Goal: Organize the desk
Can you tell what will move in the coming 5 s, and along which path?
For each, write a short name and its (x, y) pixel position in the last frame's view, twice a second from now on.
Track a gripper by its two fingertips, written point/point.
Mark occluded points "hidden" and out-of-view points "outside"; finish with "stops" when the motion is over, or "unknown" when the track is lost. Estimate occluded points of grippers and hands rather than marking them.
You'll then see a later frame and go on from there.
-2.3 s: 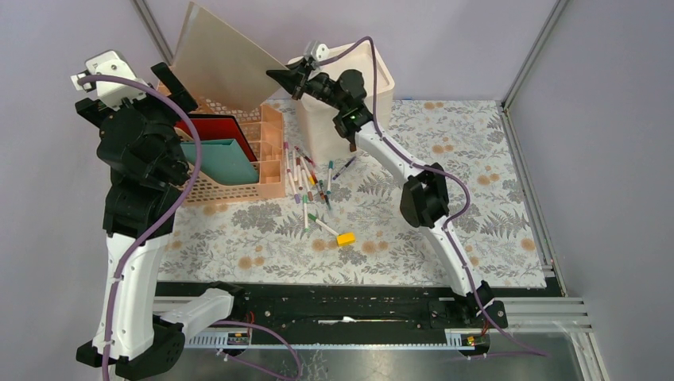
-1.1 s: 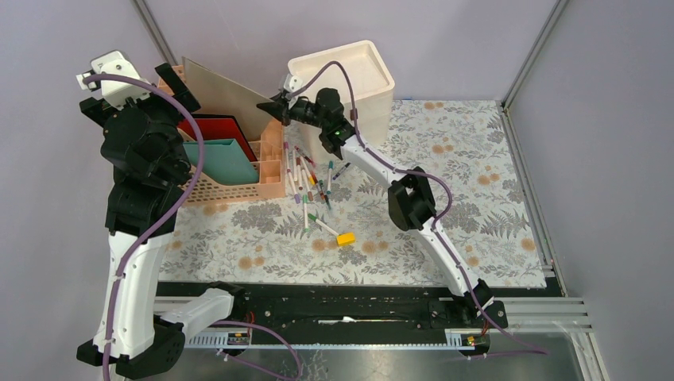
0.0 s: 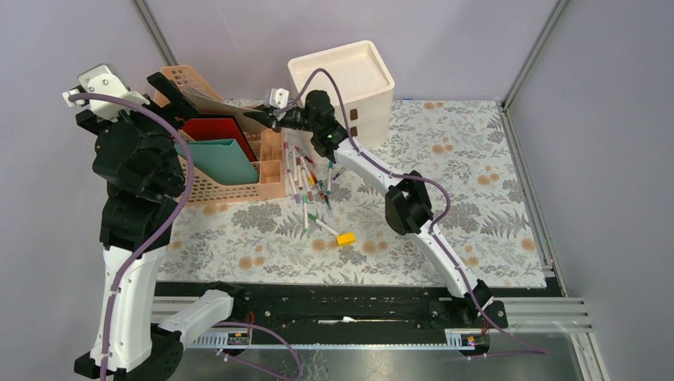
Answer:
beige folder: (218, 112) (219, 113) (219, 113) (219, 113) (219, 115) (219, 116) (215, 103) (210, 90) (207, 77) (187, 45) (208, 82)
robot's left gripper: (128, 104)/(171, 80) (171, 97)/(208, 76) (190, 104)/(210, 74) (207, 110)/(223, 81) (214, 111)/(224, 92) (217, 104)/(217, 104) (197, 98)/(197, 98) (186, 83)/(186, 83) (175, 59)/(175, 59) (164, 51)/(164, 51) (176, 81)/(176, 81)
robot's right gripper: (244, 114)/(244, 114) (237, 137)/(240, 112) (244, 130)/(249, 106) (245, 128)/(248, 109) (244, 124)/(246, 113) (243, 134)/(248, 106) (274, 84)/(277, 51) (283, 91)/(284, 62) (289, 91)/(290, 64) (295, 87)/(295, 61) (299, 87)/(299, 63)

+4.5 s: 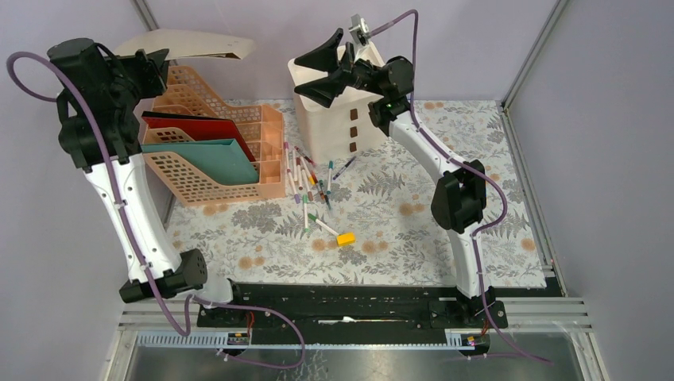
beige folder: (187, 45) (208, 82) (213, 106) (212, 109) (206, 104) (206, 109) stops
robot's left gripper: (164, 51)/(164, 51) (177, 81)/(177, 81) (188, 101)/(188, 101) (188, 98)/(188, 98) (175, 91)/(175, 91) (173, 103)/(173, 102) (184, 105)/(184, 105) (190, 110)/(188, 98) (185, 104)/(179, 67) (181, 99)/(188, 70) (257, 104)/(278, 91)
robot's right gripper: (295, 87)/(295, 61) (299, 87)/(299, 63) (306, 86)/(306, 61) (315, 80)/(316, 56) (316, 80)/(317, 56) (317, 81)/(317, 58) (317, 81)/(317, 58) (317, 81)/(317, 58) (317, 83)/(317, 59) (338, 109)/(337, 87) (367, 126)/(383, 108)

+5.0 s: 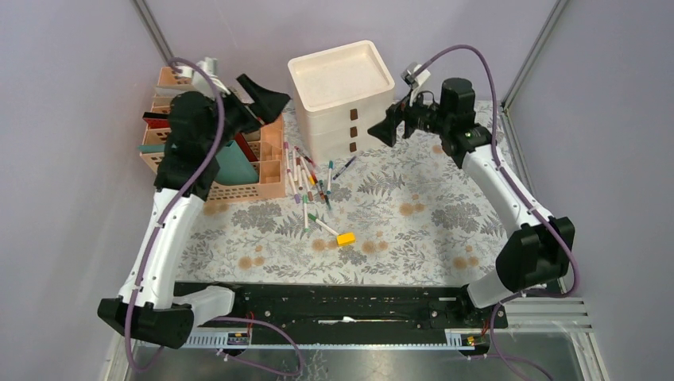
cream drawer unit: (341, 100) (341, 100) (341, 100) (341, 100) (340, 99) (340, 99) (347, 103) (354, 108) (357, 110) stops
white marker with teal cap: (330, 176) (330, 176) (330, 176) (330, 176) (330, 176) (331, 176) (336, 180) (342, 184) stops
dark blue pen: (344, 167) (344, 167) (344, 167) (344, 167) (344, 167) (345, 168) (351, 173) (357, 178) stops
robot's left gripper: (262, 105)/(285, 94) (261, 137)/(288, 129) (232, 156)/(256, 145) (236, 163)/(259, 150) (239, 164)/(261, 149) (244, 164)/(267, 150) (268, 166)/(291, 157) (291, 171)/(315, 167) (313, 176)/(339, 179) (323, 189)/(349, 196) (305, 189)/(331, 190)
robot's right gripper: (369, 130)/(385, 112) (359, 139)/(381, 131) (355, 121)/(369, 119) (349, 116)/(361, 114) (347, 114)/(356, 113) (353, 114)/(353, 114) (381, 121)/(381, 121) (399, 132)/(399, 132) (411, 139)/(411, 139) (398, 167)/(417, 156) (394, 195)/(407, 182)

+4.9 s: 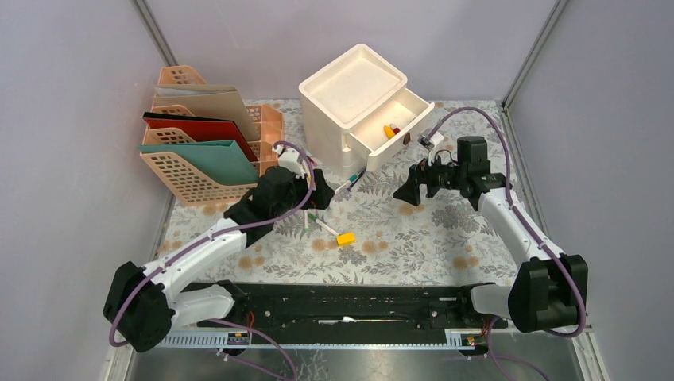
white marker with teal cap: (345, 184) (345, 184) (345, 184) (345, 184) hidden hidden hidden (341, 196) (331, 173) (345, 153) (354, 144)
robot's left gripper: (307, 189)/(333, 192) (315, 192)/(333, 191) (334, 184)/(342, 186) (334, 188)/(340, 189) (333, 189)/(338, 190) (336, 193)/(341, 195) (341, 200)/(341, 200) (336, 205)/(336, 205) (324, 192)/(324, 192) (342, 165)/(342, 165) (353, 159)/(353, 159)
robot's right gripper: (394, 194)/(408, 180) (394, 197)/(408, 183) (395, 195)/(410, 182) (397, 193)/(412, 181) (397, 193)/(412, 181) (397, 193)/(412, 181) (397, 194)/(411, 182) (394, 188)/(405, 175) (378, 184)/(383, 172) (363, 149)/(369, 147) (358, 145)/(363, 145)

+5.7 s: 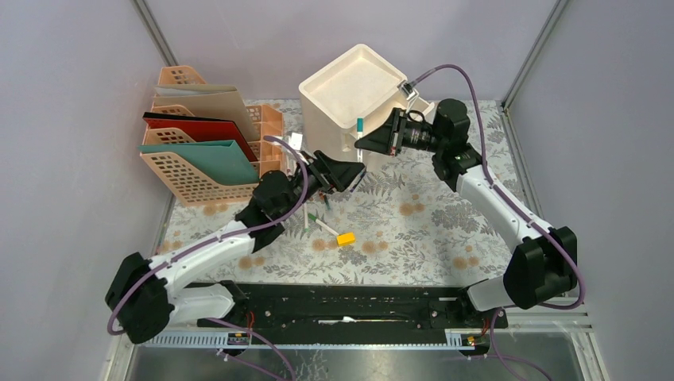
white marker with teal cap: (359, 142) (382, 117) (379, 123) (376, 129) stops
robot's left gripper: (348, 162)/(362, 162) (298, 174)/(322, 169) (283, 193)/(308, 185) (280, 210)/(306, 201) (292, 221)/(306, 217) (301, 219)/(310, 217) (301, 221)/(304, 221) (293, 221)/(293, 221) (302, 209)/(302, 209) (296, 206)/(306, 206) (294, 212)/(300, 212)
robot's right gripper: (356, 143)/(356, 143) (380, 116)/(380, 116) (383, 109)/(397, 117) (371, 134)/(383, 127) (382, 158)/(388, 144) (383, 162)/(389, 148) (391, 159)/(397, 146) (402, 167)/(412, 147) (428, 170)/(442, 151) (430, 182)/(445, 163) (436, 185)/(451, 168)

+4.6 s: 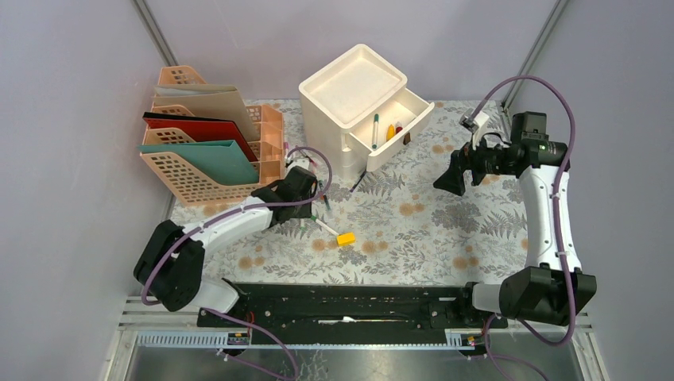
white marker with light green cap: (302, 211) hidden hidden (305, 211) (305, 209) (312, 200) (333, 175) (363, 156) (384, 158) (388, 155) (388, 139)
robot's left gripper: (297, 208)/(306, 209) (294, 214)/(299, 214) (296, 213)/(303, 213) (300, 207)/(308, 206) (303, 211)/(304, 211) (309, 202)/(309, 202) (328, 175)/(328, 175) (365, 153)/(366, 153) (386, 159)/(387, 159) (386, 159)/(387, 159) (343, 151)/(367, 163)
robot's right gripper: (434, 184)/(449, 166) (435, 186)/(450, 169) (433, 189)/(447, 173) (433, 189)/(446, 173) (431, 190)/(444, 174) (429, 188)/(439, 173) (415, 186)/(420, 169) (406, 162)/(408, 148) (391, 157)/(391, 147) (383, 151)/(383, 151) (386, 123)/(386, 121)

